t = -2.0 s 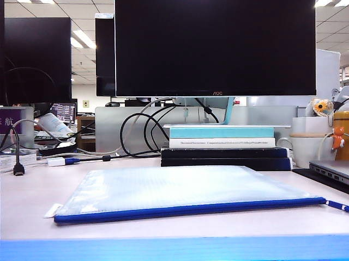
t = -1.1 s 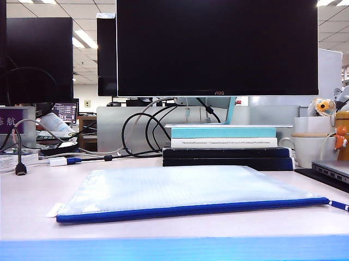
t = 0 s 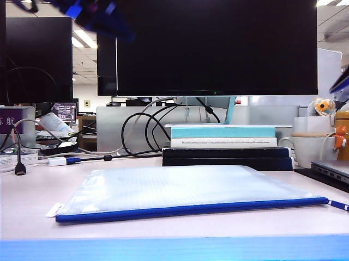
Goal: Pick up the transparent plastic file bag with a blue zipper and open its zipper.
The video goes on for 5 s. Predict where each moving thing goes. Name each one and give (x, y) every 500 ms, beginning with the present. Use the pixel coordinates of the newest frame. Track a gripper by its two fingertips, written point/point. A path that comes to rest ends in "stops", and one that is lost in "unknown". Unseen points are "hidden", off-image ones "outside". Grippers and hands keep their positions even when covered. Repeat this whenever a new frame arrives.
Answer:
transparent file bag with blue zipper: (183, 191) (183, 191) (183, 191) (179, 187) (166, 170) (154, 157) (136, 138) (136, 135) (136, 131) (130, 126) (127, 124)
robot's left gripper: (124, 26)/(135, 33) (156, 32)/(162, 31) (180, 40)/(187, 35) (179, 43)/(186, 38) (168, 49)/(189, 40) (179, 31)/(204, 17) (199, 50)/(229, 42) (171, 52)/(205, 56) (188, 13)/outside (205, 43)/(261, 9) (195, 62)/(245, 44)
robot's right gripper: (333, 83)/(338, 88) (319, 133)/(336, 149) (306, 172)/(327, 192) (289, 183)/(309, 199) (268, 134)/(269, 135) (245, 87)/(246, 88) (211, 56)/(211, 57) (208, 54)/(209, 56) (204, 51)/(204, 52) (199, 41)/(200, 42) (195, 35)/(195, 37)

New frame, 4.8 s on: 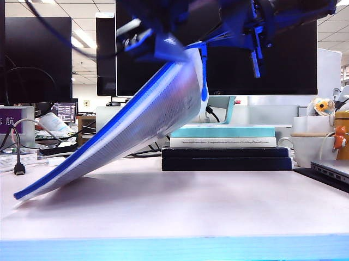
transparent file bag with blue zipper: (128, 124) (123, 124) (124, 124) (110, 111) (99, 103) (108, 100) (114, 105) (116, 109) (117, 107) (126, 102) (143, 95)
robot's left gripper: (196, 54)/(247, 32) (199, 60)/(224, 52) (206, 62)/(206, 62) (173, 7)/(174, 7) outside outside outside (164, 7)/(164, 7) (165, 2)/(166, 2) (151, 16)/(151, 16) (135, 32)/(136, 32)
robot's right gripper: (197, 37)/(197, 38) (193, 34)/(193, 35) (193, 33)/(194, 35) (192, 23)/(197, 49) outside/(199, 37) (205, 8)/(201, 47) (174, 12)/(170, 48) (165, 12)/(164, 41) (165, 20)/(165, 34) (169, 22)/(169, 23) (183, 8)/(183, 9)

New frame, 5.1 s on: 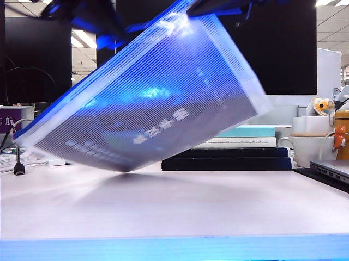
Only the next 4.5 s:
transparent file bag with blue zipper: (146, 94) (179, 79) (177, 87) (187, 143) (224, 191) (226, 194) stops
robot's left gripper: (130, 39)/(130, 39) (60, 73)/(61, 73) (26, 32)/(61, 28) (22, 16)/(58, 8) (25, 12)/(61, 3) outside outside outside outside outside
robot's right gripper: (189, 5)/(189, 6) outside outside (244, 70)/(244, 70) (242, 73)/(255, 89) outside outside outside outside outside

